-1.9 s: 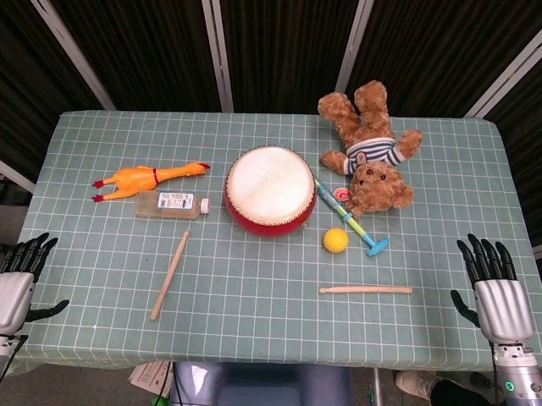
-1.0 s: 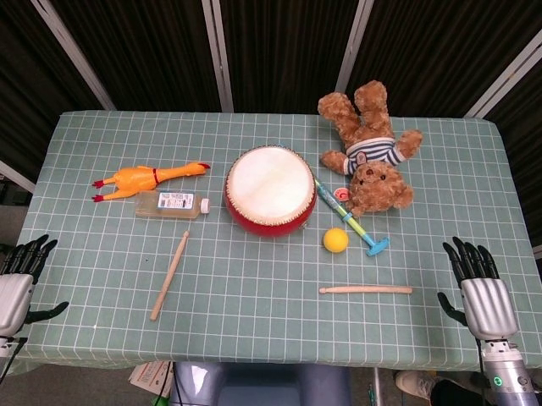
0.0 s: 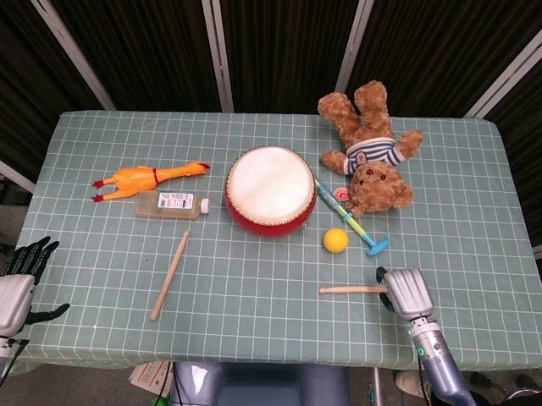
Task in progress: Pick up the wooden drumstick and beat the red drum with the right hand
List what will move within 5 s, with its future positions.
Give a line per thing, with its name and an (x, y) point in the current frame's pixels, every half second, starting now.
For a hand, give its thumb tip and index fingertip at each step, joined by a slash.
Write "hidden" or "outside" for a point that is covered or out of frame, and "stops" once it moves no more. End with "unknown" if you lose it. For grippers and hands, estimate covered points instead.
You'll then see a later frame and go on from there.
wooden drumstick: (366, 289) (366, 289) (366, 289) (366, 288) (358, 283) (372, 247) (369, 203) (338, 182) (324, 170) (315, 185) (311, 171)
right robot hand: (381, 293)/(379, 280) (380, 293)/(378, 280) (381, 292)/(379, 282) (382, 291)/(380, 282) (376, 286)/(374, 278) (389, 255)/(390, 245) (386, 212)/(387, 202) (356, 190)/(357, 179) (339, 179)/(341, 169) (328, 190)/(328, 180) (326, 178)/(327, 168)

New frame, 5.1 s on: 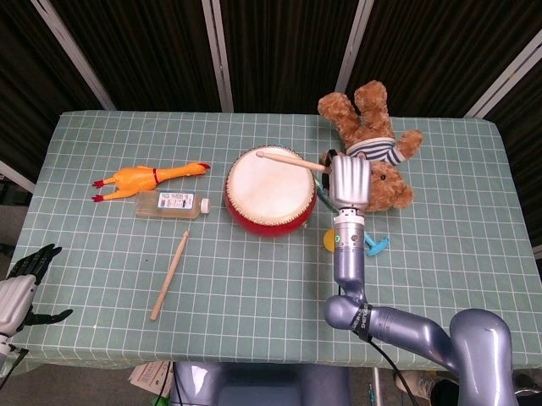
wooden drumstick: (311, 166) (324, 153) (318, 168) (304, 185) (315, 196) (360, 238) (380, 271) (376, 283) (370, 287) stops
right robot hand: (326, 174)/(327, 164) (338, 165)/(341, 155) (329, 177)/(330, 167) (316, 187)/(313, 176) (331, 198)/(329, 186) (379, 241)/(378, 231) (399, 275)/(399, 265) (394, 287)/(393, 278) (390, 290)/(387, 271) (397, 286)/(395, 256) (410, 291)/(410, 253)

